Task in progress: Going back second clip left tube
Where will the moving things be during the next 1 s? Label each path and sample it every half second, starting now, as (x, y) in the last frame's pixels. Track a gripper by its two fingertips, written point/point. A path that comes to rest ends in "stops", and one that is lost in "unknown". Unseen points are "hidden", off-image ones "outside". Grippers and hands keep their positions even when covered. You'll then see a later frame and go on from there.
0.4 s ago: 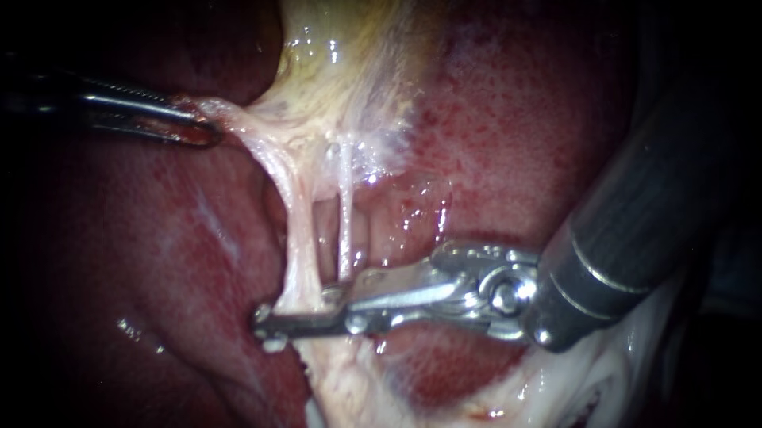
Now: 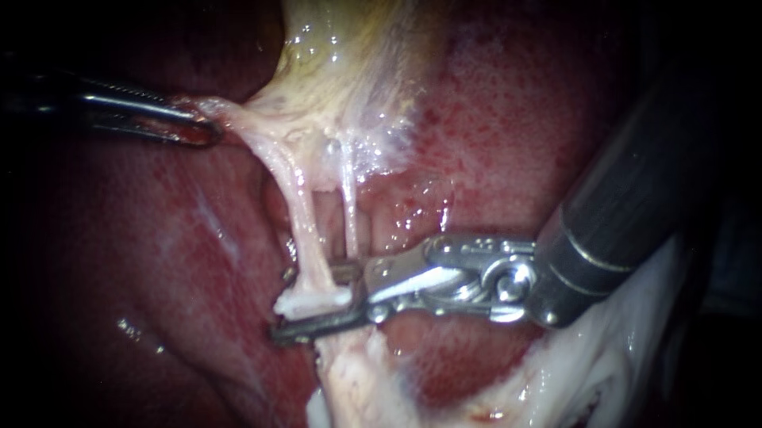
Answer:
right gripper: (287, 275)/(273, 336) (364, 248)/(362, 323) (458, 212)/(460, 292)

